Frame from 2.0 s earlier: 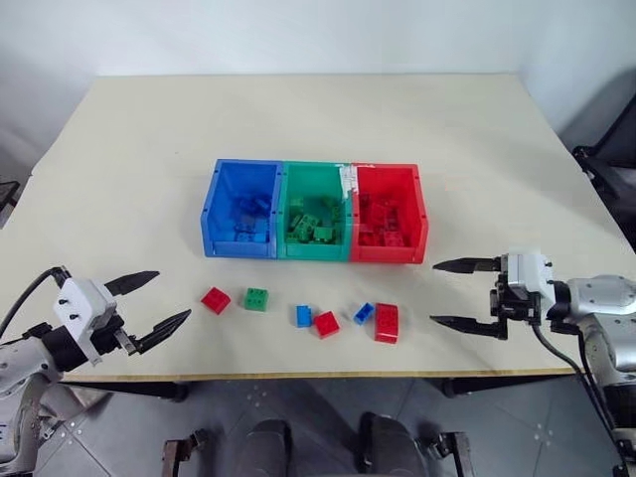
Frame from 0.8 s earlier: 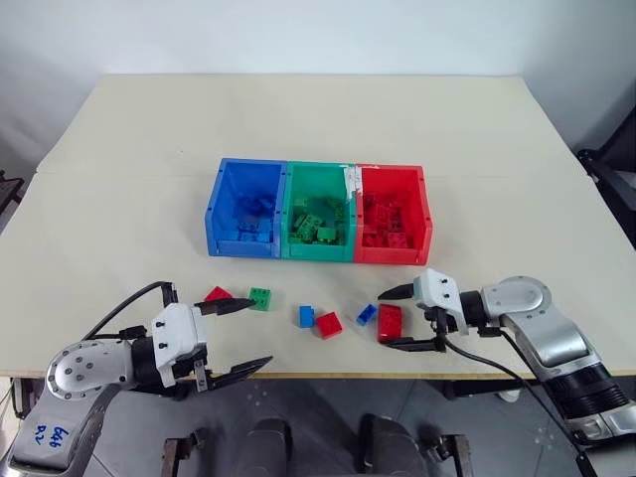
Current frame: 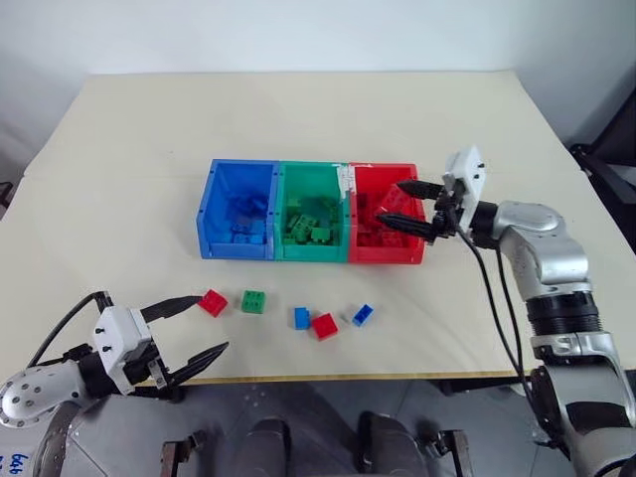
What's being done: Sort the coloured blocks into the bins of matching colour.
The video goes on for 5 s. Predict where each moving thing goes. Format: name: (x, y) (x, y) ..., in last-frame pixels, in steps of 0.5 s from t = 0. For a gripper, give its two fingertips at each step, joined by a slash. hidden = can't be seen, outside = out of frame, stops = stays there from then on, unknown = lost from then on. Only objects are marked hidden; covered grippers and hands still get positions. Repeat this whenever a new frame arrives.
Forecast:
large rounded red block: (394, 201) (399, 220) (394, 220) (389, 220) (381, 220) hidden hidden (374, 218) stops
narrow blue block: (363, 315) (367, 316) (364, 316) (362, 315) (353, 290) (301, 262) (249, 233) (216, 217) stops
square red block: (324, 326) (328, 327) (326, 326) (323, 326) (317, 327) (316, 327) (315, 328) (312, 329) (313, 328) (314, 328) (319, 306)
blue block: (302, 318) (306, 319) (304, 318) (301, 318) (295, 319) (294, 320) stops
green block: (253, 301) (257, 301) (255, 302) (251, 303) (245, 304) stops
square red block: (213, 303) (217, 302) (215, 302) (212, 304) (206, 307) (203, 308) stops
left gripper: (202, 297)/(230, 342) (220, 285)/(244, 332) (230, 294)/(252, 342) (224, 304)/(246, 352) (206, 299)/(236, 344) (200, 291)/(231, 334) (193, 284)/(227, 323) (206, 286)/(234, 327) (206, 296)/(232, 339) (207, 305)/(231, 351) (202, 300)/(230, 345)
right gripper: (396, 184)/(376, 216) (414, 209)/(401, 250) (397, 264)/(395, 303) (351, 301)/(362, 335) (338, 288)/(340, 302) (330, 258)/(330, 286) (323, 228)/(320, 271) (345, 240)/(343, 292) (329, 277)/(335, 328) (313, 314)/(326, 364) (320, 296)/(319, 319)

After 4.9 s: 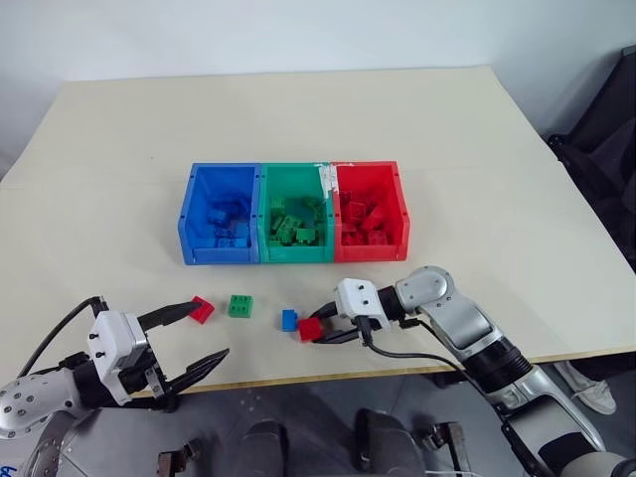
large rounded red block: (374, 218) (379, 220) (380, 220) (385, 222) (390, 223) (393, 223) (390, 222) (386, 222) (385, 222) stops
narrow blue block: (218, 217) (222, 216) (219, 216) (223, 216) (228, 215) (233, 214) (230, 214) (226, 214) (223, 215) (220, 216) (218, 217)
square red block: (310, 329) (354, 215) (376, 210) (379, 211) (384, 212) (387, 212) (384, 211) (381, 211) (379, 211) stops
blue block: (289, 320) (292, 319) (290, 320) (293, 320) (297, 320) (300, 317) (267, 267) (243, 211) (240, 199) stops
left gripper: (202, 303)/(230, 349) (203, 286)/(233, 330) (205, 274)/(237, 317) (144, 300)/(179, 335) (252, 285)/(263, 339) (297, 301)/(301, 338) (264, 256)/(278, 278) (238, 193)/(261, 211) (158, 228)/(192, 257) (187, 258)/(211, 295) (247, 281)/(256, 324)
right gripper: (310, 317)/(312, 341) (362, 211)/(347, 232) (384, 191)/(366, 219) (382, 260)/(387, 312) (416, 269)/(414, 322) (423, 288)/(419, 343) (412, 271)/(404, 328) (413, 238)/(393, 290) (396, 242)/(384, 297) (397, 262)/(392, 317) (404, 282)/(404, 336)

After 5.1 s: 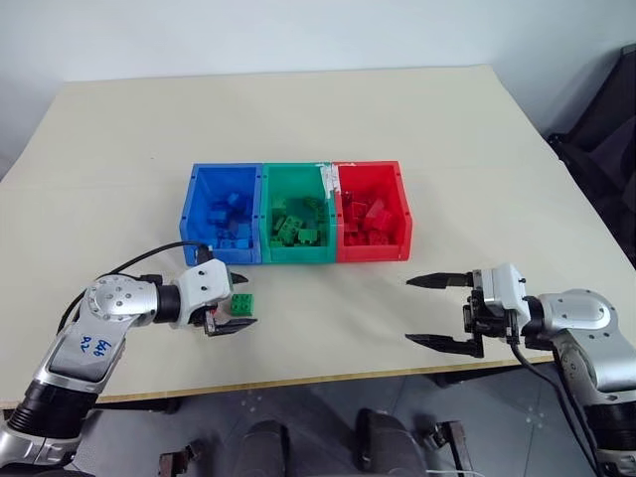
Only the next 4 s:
green block: (241, 304) (275, 250) (295, 211) (289, 204) (294, 203) (291, 203) (301, 202) hidden hidden
square red block: (202, 310) (210, 305) (209, 307) (198, 312) (201, 311) (200, 312) (234, 268) (359, 190) (368, 203)
left gripper: (248, 280)/(257, 319) (276, 236)/(284, 264) (303, 186)/(321, 217) (199, 220)/(232, 256) (125, 296)/(168, 325) (171, 306)/(204, 325) (225, 265)/(243, 279) (347, 188)/(363, 206) (348, 182)/(365, 223)
right gripper: (405, 282)/(404, 336) (428, 252)/(409, 298) (437, 240)/(411, 282) (395, 246)/(385, 298) (360, 261)/(367, 317) (359, 274)/(370, 330) (383, 258)/(380, 311) (451, 256)/(422, 293) (458, 248)/(424, 285)

